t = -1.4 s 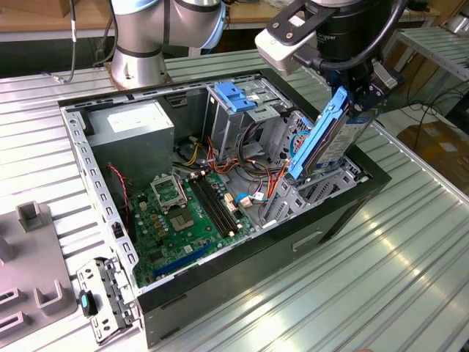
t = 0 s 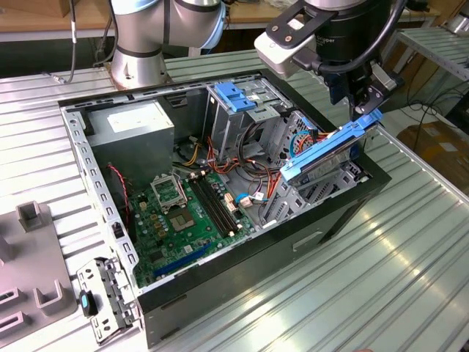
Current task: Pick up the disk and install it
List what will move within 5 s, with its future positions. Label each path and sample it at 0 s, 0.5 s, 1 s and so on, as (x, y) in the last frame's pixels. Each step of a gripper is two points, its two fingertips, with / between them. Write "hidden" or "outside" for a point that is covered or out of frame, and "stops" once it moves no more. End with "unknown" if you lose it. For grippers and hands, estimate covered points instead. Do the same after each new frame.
gripper: (341, 97)/(359, 112) (341, 97)/(359, 112) (346, 92)/(364, 106) (347, 92)/(365, 106) (346, 93)/(364, 107) (350, 87)/(369, 101) (353, 82)/(373, 96) (355, 83)/(374, 97) (352, 84)/(371, 99) (359, 89)/(378, 104) (364, 92)/(382, 108)

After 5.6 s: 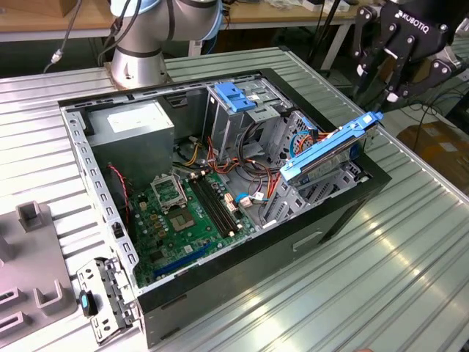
gripper: (363, 90)/(380, 106) (366, 89)/(383, 105) (371, 89)/(389, 104) (374, 86)/(394, 105) (373, 80)/(403, 106) (369, 84)/(398, 111) (368, 90)/(396, 116) (366, 97)/(393, 124) (369, 104)/(395, 130) (365, 109)/(391, 136) (359, 115)/(385, 142)

